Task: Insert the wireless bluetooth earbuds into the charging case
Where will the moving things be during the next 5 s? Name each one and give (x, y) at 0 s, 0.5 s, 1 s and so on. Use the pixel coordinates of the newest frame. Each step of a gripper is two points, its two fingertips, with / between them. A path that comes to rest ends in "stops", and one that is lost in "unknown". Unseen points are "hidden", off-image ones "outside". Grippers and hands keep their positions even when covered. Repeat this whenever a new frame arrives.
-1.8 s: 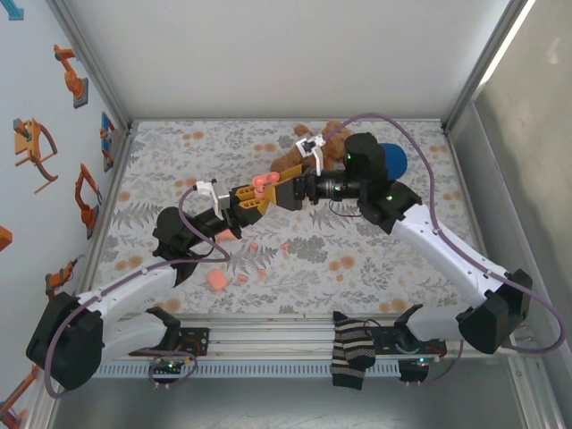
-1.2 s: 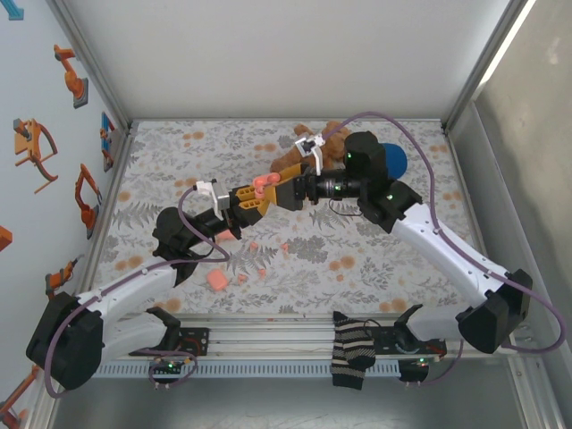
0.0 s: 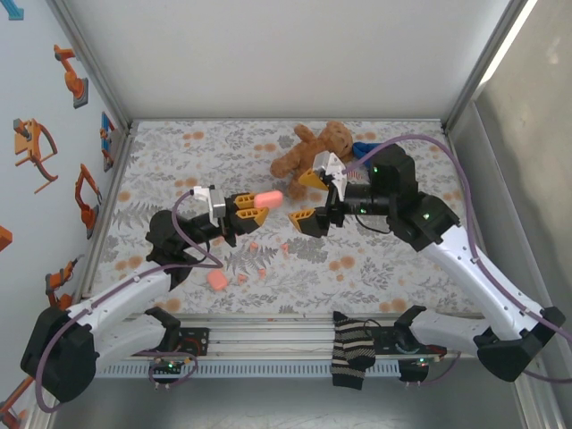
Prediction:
pink charging case: (268, 200) (269, 206) (269, 207) (272, 205) (275, 202) (290, 202) (309, 215) (313, 225) stops
robot's left gripper: (265, 204)/(267, 211) (266, 210)/(267, 217) (266, 211)/(267, 219) (266, 211)/(267, 219) (258, 198)/(266, 224) (220, 194)/(244, 224) (200, 201)/(230, 227) (196, 203)/(227, 229) (197, 203)/(227, 230) (189, 200)/(222, 222) (170, 199)/(206, 210)
robot's right gripper: (290, 216)/(299, 184) (278, 224)/(279, 197) (275, 216)/(275, 205) (275, 214)/(275, 206) (276, 209)/(278, 203) (295, 203)/(298, 200) (313, 219)/(317, 218) (315, 228)/(319, 228) (314, 227)/(318, 227) (318, 227)/(326, 226) (323, 205)/(335, 202)

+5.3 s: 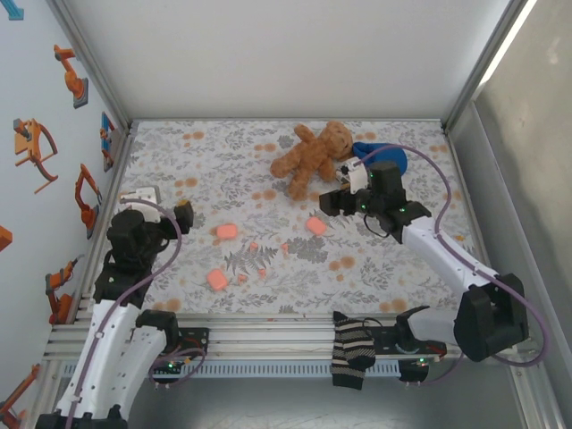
pink charging case: (226, 231) (226, 231) (226, 231) (226, 231) (226, 231) (227, 231) (228, 230) (238, 217) (253, 203) (269, 195) (281, 188)
robot's left gripper: (147, 203)/(183, 202) (140, 209)/(168, 198) (144, 214)/(171, 202) (140, 216)/(167, 202) (139, 216)/(165, 202) (138, 216)/(164, 202) (138, 216)/(164, 202) (142, 213)/(168, 200) (175, 193)/(192, 187) (229, 182)/(238, 191) (261, 185)/(267, 194)
robot's right gripper: (320, 197)/(340, 190) (281, 213)/(299, 189) (251, 231)/(256, 200) (236, 241)/(236, 213) (231, 240)/(232, 218) (230, 240)/(231, 223) (231, 237)/(231, 226) (237, 224)/(238, 212) (268, 206)/(271, 191) (287, 198)/(293, 183) (286, 199)/(292, 184)

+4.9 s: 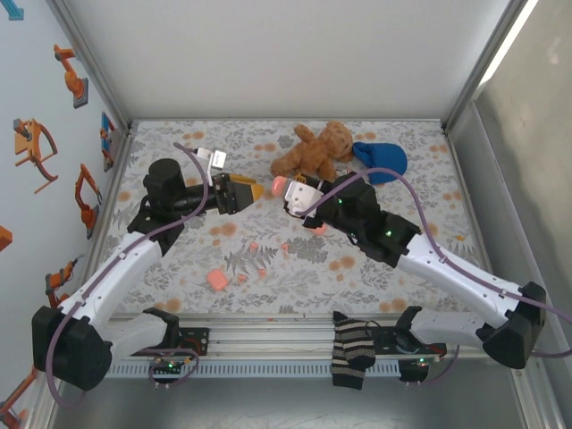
pink charging case: (282, 188) (280, 188) (278, 189) (277, 189) (274, 191) (269, 189) (275, 191) (276, 187) (275, 186) (275, 187) (267, 192)
robot's left gripper: (255, 183)/(262, 192) (277, 191)/(280, 198) (279, 195)/(281, 199) (280, 196)/(281, 199) (272, 195)/(273, 200) stops
robot's right gripper: (287, 198)/(293, 183) (285, 201)/(291, 185) (284, 201)/(290, 186) (283, 203)/(292, 183) (285, 208)/(305, 171) (287, 206)/(304, 174) (281, 199)/(296, 169) (281, 192)/(299, 163) (283, 189)/(301, 160) (286, 178)/(307, 150) (296, 176)/(318, 146)

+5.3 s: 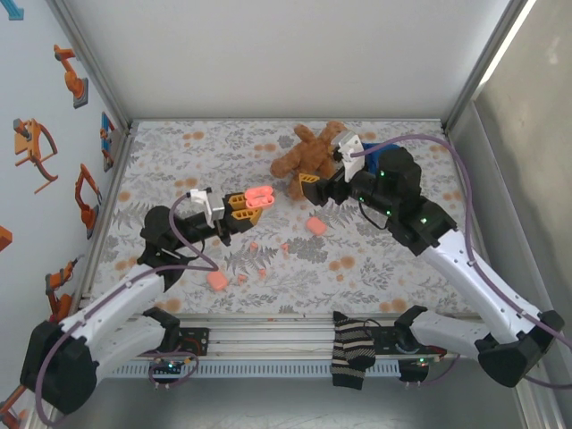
pink charging case: (259, 198) (233, 221) (234, 225) (233, 225) (232, 223) (233, 223) (233, 223) (233, 223) (233, 223) (232, 223) (241, 215)
robot's left gripper: (258, 203)/(260, 211) (232, 225)/(235, 232) (230, 231)/(233, 239) (229, 228)/(232, 235) (230, 228)/(233, 235) (230, 228)/(233, 236) (230, 228)/(233, 236) (230, 228)/(233, 236) (230, 228)/(233, 235) (229, 228)/(232, 235) (231, 219)/(234, 226)
robot's right gripper: (301, 175)/(328, 152) (286, 196)/(304, 186) (265, 225)/(279, 218) (250, 237)/(260, 232) (249, 244)/(258, 239) (247, 245)/(255, 241) (248, 247)/(255, 243) (249, 249)/(255, 245) (251, 248)/(254, 245) (254, 245)/(257, 243) (274, 208)/(278, 205)

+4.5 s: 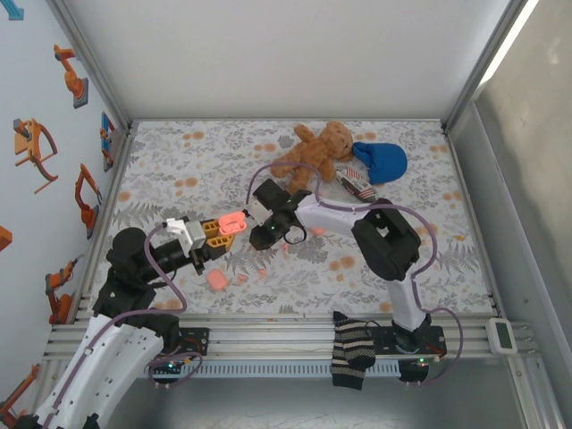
pink charging case: (232, 223) (241, 215) (249, 207) (255, 202) (260, 199) (265, 195) (266, 194) (268, 193) (256, 198) (246, 209) (235, 219)
pink earbud: hidden hidden (284, 184) (278, 187) (271, 189) (263, 192) (262, 193) (263, 197) (251, 205) (241, 215) (230, 225)
robot's left gripper: (229, 228)/(232, 235) (231, 219)/(234, 226) (246, 212)/(248, 219) (263, 206)/(266, 212) (267, 201)/(269, 207) (268, 202)/(270, 208) (268, 202)/(270, 208) (268, 200)/(270, 207) (255, 205)/(258, 212) (235, 219)/(239, 226) (231, 225)/(235, 232)
robot's right gripper: (254, 245)/(257, 242) (274, 208)/(278, 204) (287, 186)/(291, 181) (280, 183)/(283, 178) (271, 192)/(274, 186) (265, 197)/(268, 192) (262, 201)/(267, 190) (269, 189)/(284, 166) (284, 181)/(315, 154) (308, 182)/(339, 174) (294, 217)/(316, 217)

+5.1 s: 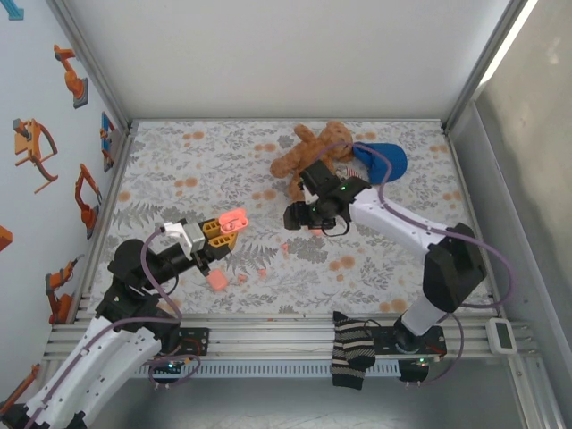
pink charging case: (233, 221) (230, 223) (230, 223) (230, 223) (230, 223) (230, 223) (235, 218) (243, 214) (252, 209) (258, 203) (261, 198)
pink earbud: (228, 227) (224, 230) (224, 230) (224, 230) (224, 230) (224, 230) (230, 223) (238, 218) (247, 213) (253, 206) (256, 202)
pink earbud: (284, 248) (284, 248) (284, 248) (284, 248) (284, 248) hidden hidden hidden hidden hidden (276, 189)
robot's left gripper: (231, 225)/(235, 232) (227, 227)/(231, 234) (227, 227)/(232, 235) (227, 227)/(232, 234) (228, 227)/(232, 234) (227, 227)/(232, 234) (233, 222)/(237, 229) (236, 221)/(240, 227) (252, 216)/(255, 222) (258, 209)/(261, 215) (261, 206)/(263, 212)
robot's right gripper: (289, 224)/(310, 224) (276, 239)/(293, 237) (278, 246)/(291, 245) (278, 247)/(287, 245) (280, 247)/(286, 246) (282, 239)/(288, 238) (287, 222)/(293, 220) (292, 205)/(298, 203) (293, 191)/(298, 186) (281, 190)/(285, 184) (277, 193)/(280, 186)

